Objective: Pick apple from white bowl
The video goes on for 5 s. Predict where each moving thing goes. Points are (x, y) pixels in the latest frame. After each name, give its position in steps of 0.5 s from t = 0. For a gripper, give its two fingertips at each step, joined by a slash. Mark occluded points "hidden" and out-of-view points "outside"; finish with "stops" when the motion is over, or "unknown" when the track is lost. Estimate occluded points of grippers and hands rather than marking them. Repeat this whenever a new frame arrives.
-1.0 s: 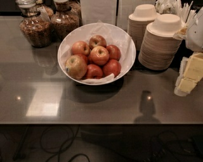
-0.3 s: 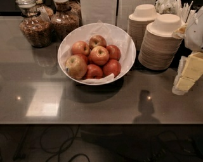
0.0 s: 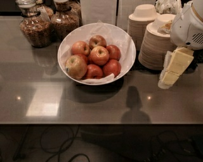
robot gripper: (163, 87)/(159, 31) (155, 86)/(151, 31) (133, 83)/(128, 32) (122, 82)/(116, 31) (115, 82)/(107, 31) (97, 83)/(85, 40) (91, 86)/(76, 45) (89, 86)/(72, 45) (88, 81)/(71, 40) (87, 81)/(71, 42) (87, 84)/(71, 47)

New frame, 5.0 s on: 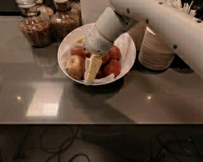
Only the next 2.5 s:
yellow-red apple with sticker: (76, 67) (76, 67) (76, 67) (76, 67) (77, 67) (77, 58)
robot gripper: (87, 84)/(71, 47) (84, 81)/(72, 53) (81, 78)/(73, 57) (81, 78)/(73, 57) (81, 78)/(73, 57) (82, 70)/(73, 48)

